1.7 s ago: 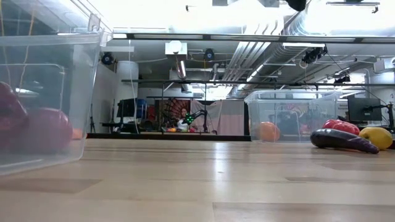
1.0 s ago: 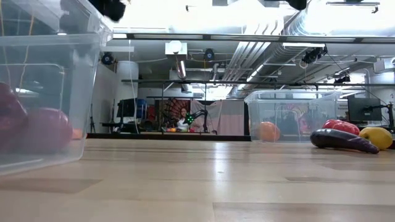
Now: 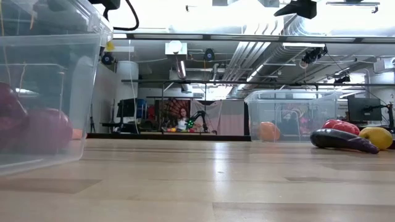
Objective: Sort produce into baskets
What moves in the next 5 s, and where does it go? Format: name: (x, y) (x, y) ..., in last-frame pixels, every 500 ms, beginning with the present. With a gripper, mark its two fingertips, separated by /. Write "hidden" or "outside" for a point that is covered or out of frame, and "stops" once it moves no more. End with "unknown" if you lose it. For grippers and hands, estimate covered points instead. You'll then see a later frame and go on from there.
robot's left gripper: (45, 91)/(63, 89) (43, 91)/(67, 90) (8, 100)/(42, 106) outside/(33, 123) outside/(32, 138) (8, 128)/(36, 134) (118, 42)/(135, 25) outside outside outside outside
robot's right gripper: outside/(274, 14) outside/(274, 14) outside/(274, 15) outside/(274, 15) outside/(274, 15) outside/(274, 15) outside/(267, 7) outside/(267, 6) outside/(267, 6) outside/(264, 0) outside/(272, 22)

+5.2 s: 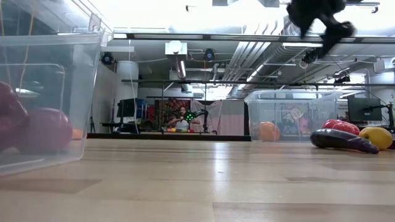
purple eggplant: (343, 140) (343, 140) (336, 131) (302, 88) (276, 57) (279, 80) (280, 123) (284, 129) (288, 136) stops
yellow lemon: (375, 138) (376, 138) (377, 138) (377, 138) (377, 138) (377, 138) (377, 138) (377, 138) (377, 138) (377, 138) (384, 139)
robot's left gripper: (60, 0)/outside (151, 38)/(165, 17) (157, 47)/(175, 29) (156, 44)/(173, 26) (147, 37)/(162, 20) (144, 44)/(157, 28) stops
robot's right gripper: (304, 47)/(324, 63) (317, 120)/(348, 124) (316, 141)/(344, 141) (311, 124)/(320, 126) (272, 55)/(280, 56) (273, 72)/(279, 70) (292, 72)/(300, 68) (339, 71)/(354, 76) (377, 122)/(374, 113) (388, 138)/(370, 127) outside/(385, 140)

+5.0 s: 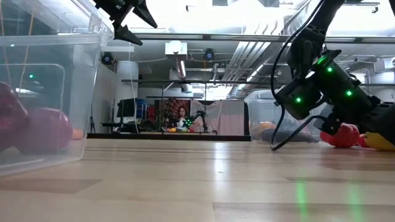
yellow lemon: (384, 139) hidden hidden hidden hidden (37, 136) stops
robot's left gripper: (142, 45)/(157, 29) (146, 41)/(158, 23) outside outside outside outside (141, 60)/(154, 44) (82, 105)/(106, 104) (63, 118)/(91, 122) (58, 132)/(87, 138) (66, 134)/(88, 138)
robot's right gripper: outside/(385, 140) (279, 73)/(276, 79) outside/(166, 16) outside outside outside/(128, 11) (206, 33)/(209, 39) (225, 31)/(229, 37) (236, 27)/(238, 36) (249, 8)/(252, 18) outside

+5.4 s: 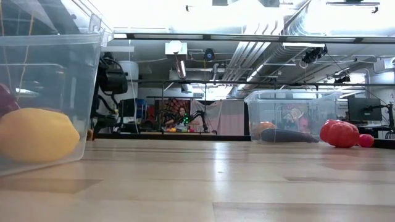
orange carrot: (81, 134) (83, 134) (85, 134) (117, 116) hidden hidden hidden hidden hidden hidden hidden
robot's left gripper: (71, 138)/(92, 141) (73, 138)/(93, 139) (85, 140)/(91, 140) (140, 85)/(144, 82) outside outside outside outside outside outside outside
robot's right gripper: outside outside outside outside outside outside outside outside outside/(342, 2) outside/(346, 11) outside/(337, 6)

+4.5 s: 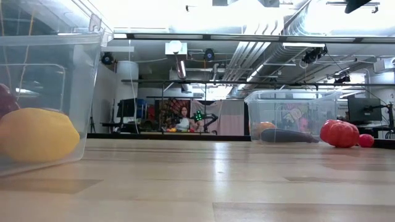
orange carrot: hidden hidden hidden hidden hidden (264, 42) (271, 122) (275, 133) stops
robot's left gripper: outside outside outside outside outside (251, 51)/(256, 47) (264, 67)/(270, 64) (230, 55)/(235, 49) (187, 48)/(190, 38) (97, 75)/(94, 61) (93, 80)/(94, 66)
robot's right gripper: outside/(346, 11) outside/(337, 6) outside/(325, 1) outside outside outside outside outside outside outside/(265, 15) outside/(262, 19)

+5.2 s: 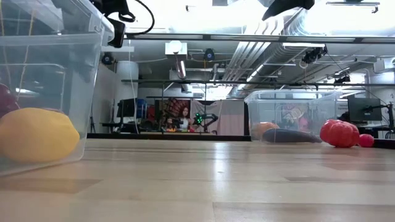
yellow lemon: (37, 136) (37, 136) (37, 136) (37, 136) (33, 136) (31, 136) (29, 136) stops
robot's left gripper: (90, 81)/(92, 65) (73, 91)/(82, 70) (53, 112)/(67, 98) (47, 118)/(60, 103) (43, 124)/(55, 111) (37, 136)/(44, 129) (99, 115)/(103, 104) outside outside outside outside

